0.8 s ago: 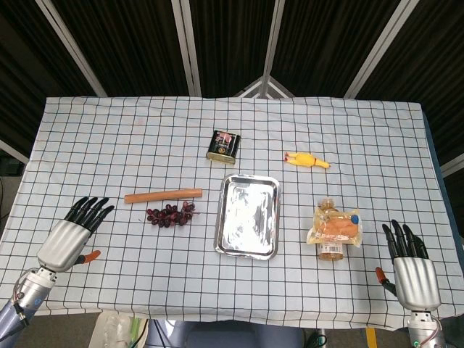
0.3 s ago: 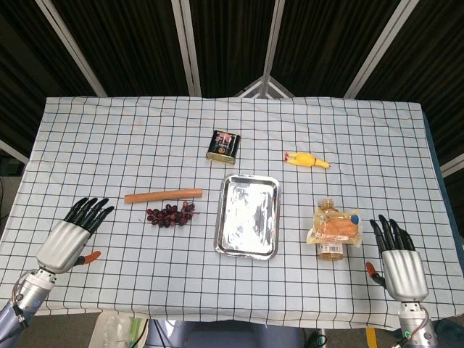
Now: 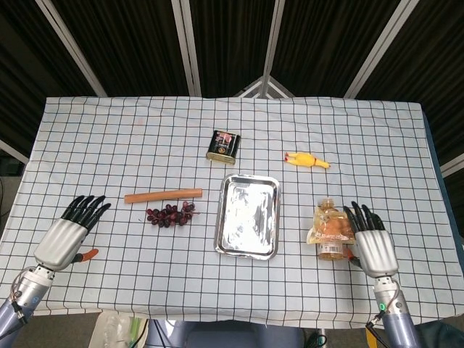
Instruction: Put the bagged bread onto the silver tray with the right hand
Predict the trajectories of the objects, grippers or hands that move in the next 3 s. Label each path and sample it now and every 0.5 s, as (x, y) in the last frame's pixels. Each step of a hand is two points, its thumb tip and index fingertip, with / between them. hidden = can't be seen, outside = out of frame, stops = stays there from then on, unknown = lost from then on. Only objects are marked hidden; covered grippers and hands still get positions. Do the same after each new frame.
bagged bread: (336, 227) (330, 229) (301, 227) (270, 215) (260, 209) stops
left robot hand: (97, 251)/(110, 204) (96, 250)/(108, 204) (95, 250)/(106, 203) (92, 248)/(102, 200) (92, 248)/(102, 200) (93, 249)/(105, 202) (96, 252)/(108, 204)
right robot hand: (346, 249)/(345, 207) (330, 241)/(330, 212) (298, 234)/(295, 210) (265, 220)/(261, 196) (259, 215)/(253, 181) (283, 225)/(279, 179) (355, 249)/(363, 203)

